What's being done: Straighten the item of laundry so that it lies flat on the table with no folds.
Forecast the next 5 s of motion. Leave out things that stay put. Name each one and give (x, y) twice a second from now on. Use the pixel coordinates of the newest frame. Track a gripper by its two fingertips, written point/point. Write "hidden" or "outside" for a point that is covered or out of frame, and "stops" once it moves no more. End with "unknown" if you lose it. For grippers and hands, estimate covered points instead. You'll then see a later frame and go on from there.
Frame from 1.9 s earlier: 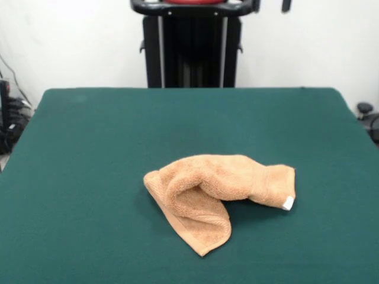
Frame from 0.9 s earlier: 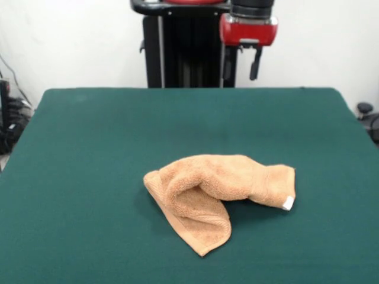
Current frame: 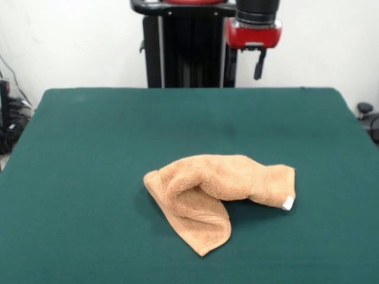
gripper: (256, 80)/(237, 80) (249, 85)/(230, 85) (244, 102)/(225, 102) (244, 104)/(225, 104) (246, 111)/(225, 111) (252, 127)/(231, 128) (263, 136)/(241, 137) (264, 111)/(242, 112) (268, 92)/(246, 93) (267, 117)/(246, 118) (266, 153)/(245, 155)

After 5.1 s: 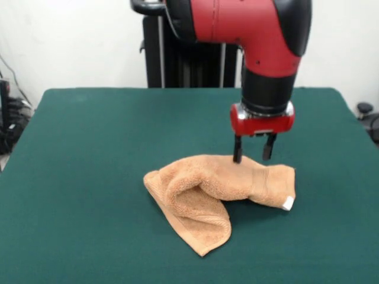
gripper: (266, 156)/(245, 157) (259, 178)/(237, 179) (256, 178)/(234, 179) (256, 178)/(235, 179) (270, 172)/(247, 173) (271, 162)/(247, 163) (245, 164)/(220, 165) (243, 173)/(217, 175) (268, 174)/(243, 179) (291, 155)/(267, 162) (286, 127)/(261, 135)

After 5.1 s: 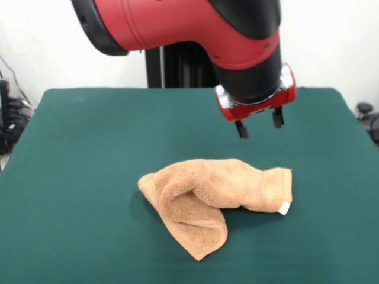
gripper: (279, 128)/(254, 135) (258, 139)/(231, 146) (242, 146)/(215, 153) (245, 171)/(220, 177) (247, 180)/(223, 187) (240, 180)/(215, 186) (238, 174)/(212, 181) (235, 171)/(208, 178) (234, 181)/(206, 187) (246, 190)/(220, 197) (245, 196)/(220, 202)

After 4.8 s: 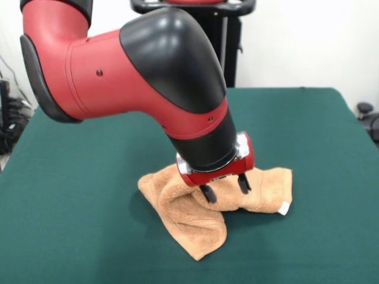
gripper: (246, 194)/(221, 200) (247, 197)/(222, 204) (246, 199)/(222, 206) (239, 209)/(239, 209) (239, 212)/(239, 212) (246, 217)/(246, 217) (262, 208)/(241, 218) (261, 207)/(238, 219) (259, 205)/(236, 216) (246, 192)/(222, 204) (228, 193)/(203, 204)

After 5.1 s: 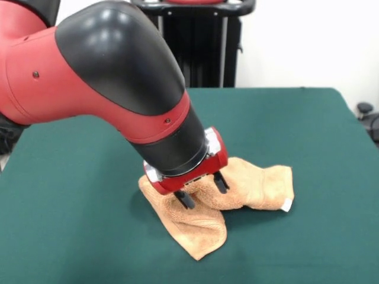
gripper: (226, 193)/(201, 205) (221, 190)/(195, 202) (224, 184)/(199, 196) (246, 186)/(223, 201) (260, 182)/(240, 200) (257, 178)/(239, 197) (244, 174)/(225, 192) (239, 174)/(219, 192) (239, 174)/(219, 193) (226, 182)/(205, 201) (210, 178)/(190, 198)

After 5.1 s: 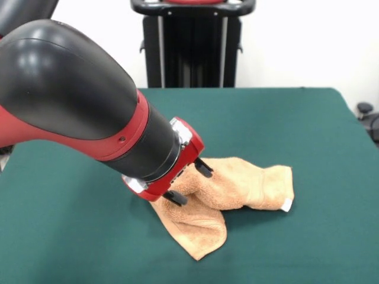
gripper: (210, 177)/(190, 198) (205, 173)/(185, 194) (197, 179)/(178, 199) (208, 183)/(189, 203) (220, 178)/(203, 198) (239, 169)/(224, 190) (251, 161)/(237, 182) (238, 176)/(222, 196) (235, 181)/(219, 202) stops

